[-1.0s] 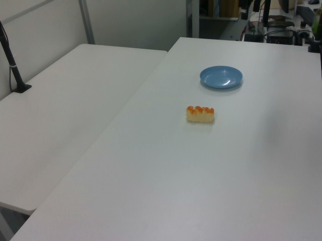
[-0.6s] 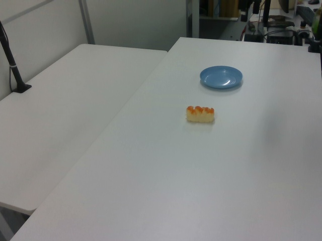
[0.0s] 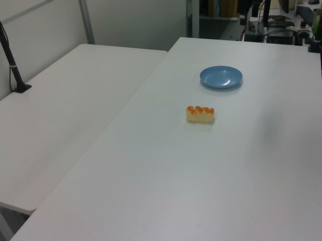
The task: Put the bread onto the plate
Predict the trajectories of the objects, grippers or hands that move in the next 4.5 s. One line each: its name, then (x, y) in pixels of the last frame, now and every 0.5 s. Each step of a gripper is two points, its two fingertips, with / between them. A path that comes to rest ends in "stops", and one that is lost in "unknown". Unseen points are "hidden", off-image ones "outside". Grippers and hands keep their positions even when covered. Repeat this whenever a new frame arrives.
bread loaf: (200, 114) (200, 114) (200, 114) (200, 114) (199, 115) (208, 92) (225, 61) (225, 65) (220, 75) (220, 75)
gripper: (254, 17)/(243, 25) (237, 34)/(228, 43) (211, 75)/(205, 86) (205, 100)/(199, 112) (203, 114)/(200, 125) (210, 92)/(208, 100) (229, 58)/(227, 65) (229, 67)/(226, 75) (225, 63)/(216, 74) (249, 22)/(239, 30)

